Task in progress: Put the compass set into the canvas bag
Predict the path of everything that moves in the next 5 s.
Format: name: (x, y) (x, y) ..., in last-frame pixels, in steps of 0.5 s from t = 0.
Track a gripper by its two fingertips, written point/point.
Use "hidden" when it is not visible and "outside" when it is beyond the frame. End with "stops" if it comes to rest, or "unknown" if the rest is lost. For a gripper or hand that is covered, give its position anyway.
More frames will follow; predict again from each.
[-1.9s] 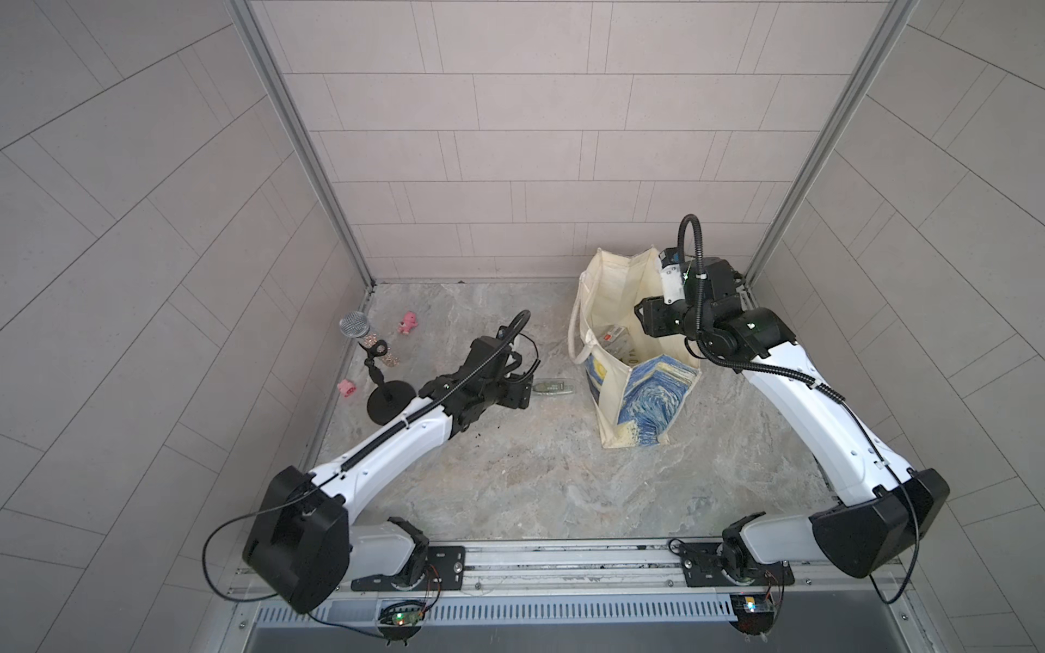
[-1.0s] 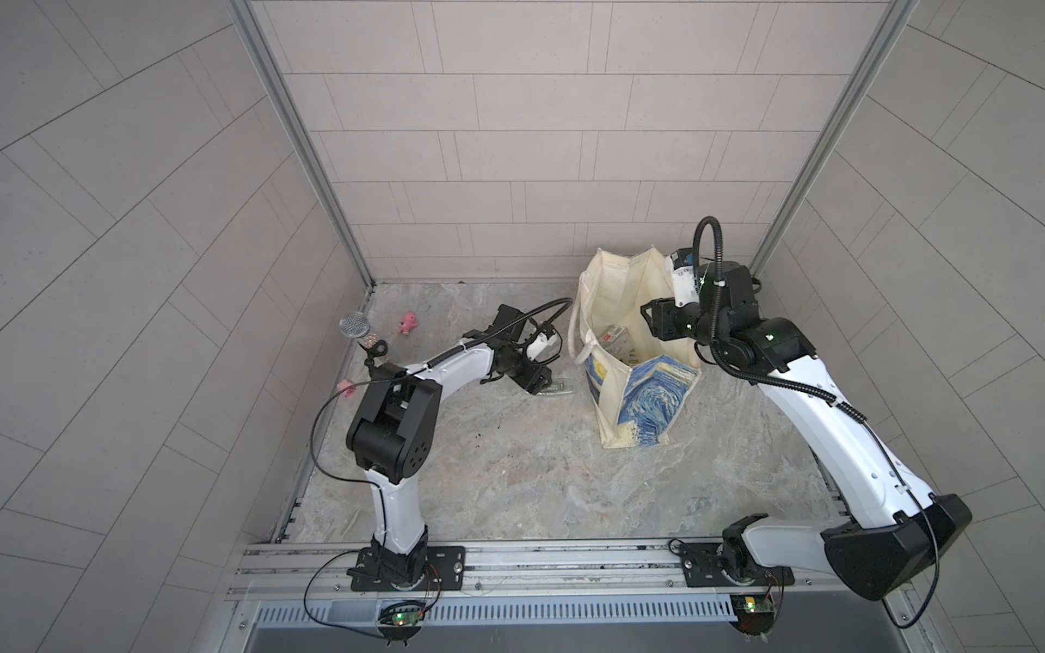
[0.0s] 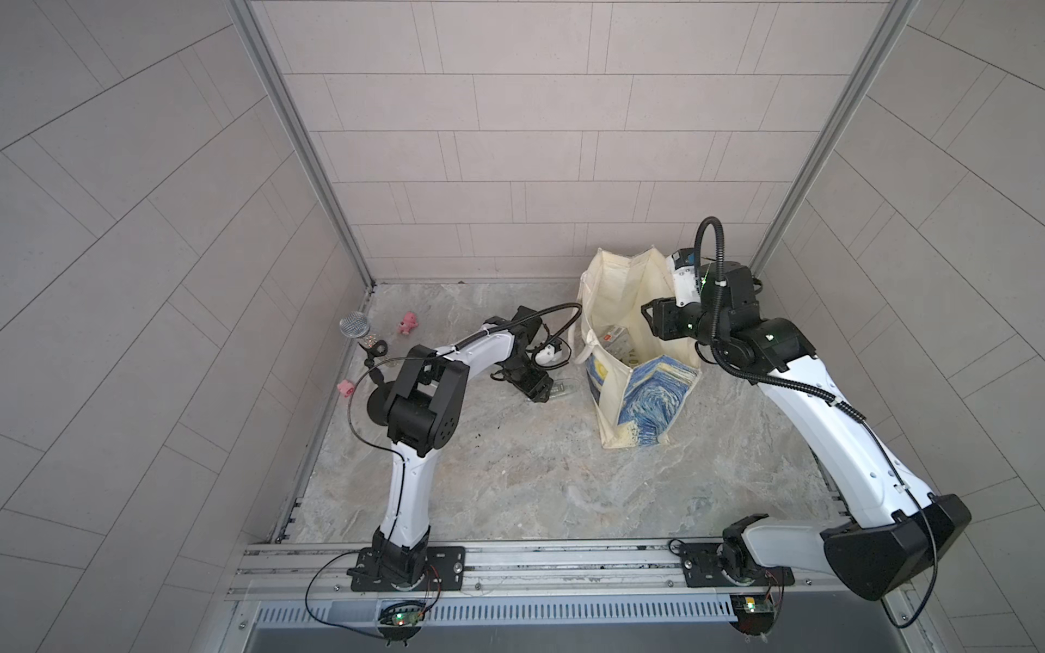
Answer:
clear plastic compass case: (545, 392) hidden hidden hidden (526, 398) (523, 387) (526, 361) (536, 341) (549, 332) (549, 332) (562, 327)
left gripper: (542, 389)/(547, 402) (547, 402)/(553, 411) (548, 410)/(554, 416) (535, 416)/(540, 422) (526, 412)/(532, 417) (521, 399)/(529, 405) (521, 383)/(531, 386) (530, 364)/(541, 369) (541, 358)/(554, 361) (542, 358)/(555, 361) (527, 360)/(546, 366)
right gripper: (642, 312)/(645, 304) (640, 311)/(643, 304) (638, 310)/(642, 304) (638, 310)/(642, 304) (635, 311)/(639, 304) (624, 311)/(629, 303) (602, 310)/(607, 302) (564, 316)/(569, 310) (545, 323)/(551, 315) (545, 322)/(549, 316) (559, 311)/(563, 306)

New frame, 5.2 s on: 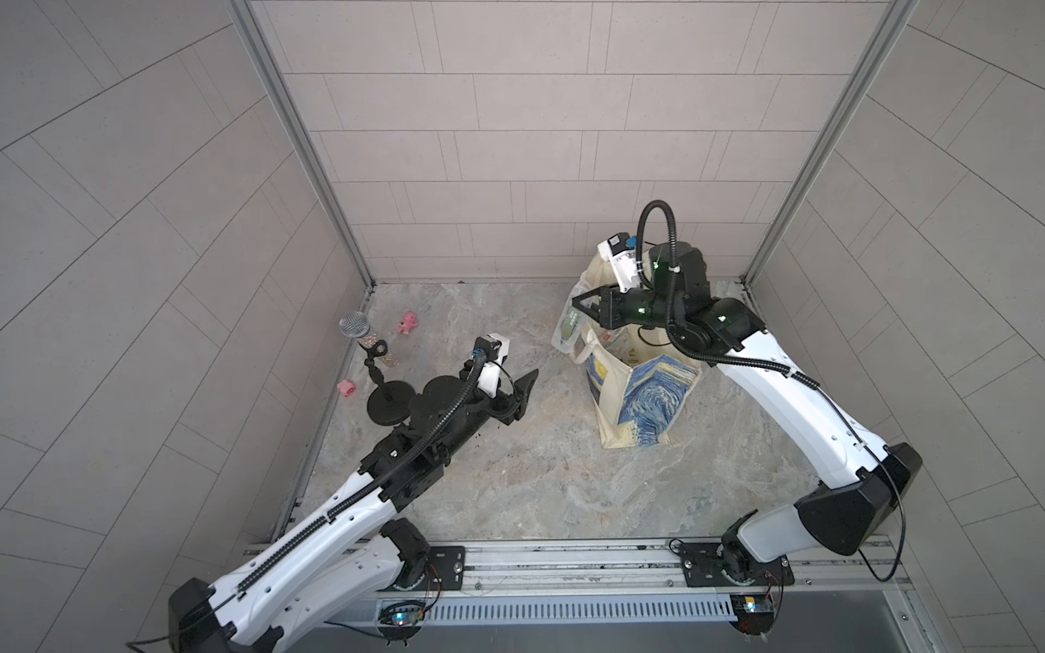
clear plastic compass case: (573, 322) (654, 276) (652, 290) (637, 315) (629, 336) (628, 343) stops
left gripper: (514, 362)/(539, 371) (513, 376)/(537, 386) (512, 379)/(536, 389) (512, 380)/(537, 390) (511, 380)/(536, 390) (510, 379)/(534, 389) (508, 375)/(531, 385) (478, 371)/(502, 377) (449, 366)/(473, 369) (441, 368)/(465, 371) (433, 370)/(457, 372)
right gripper: (572, 302)/(575, 297) (653, 265)/(656, 260) (648, 281)/(651, 275) (633, 305)/(637, 300) (623, 324)/(630, 320) (618, 330)/(626, 325) (614, 325)/(624, 318) (657, 362)/(672, 359) (700, 400)/(720, 400) stops

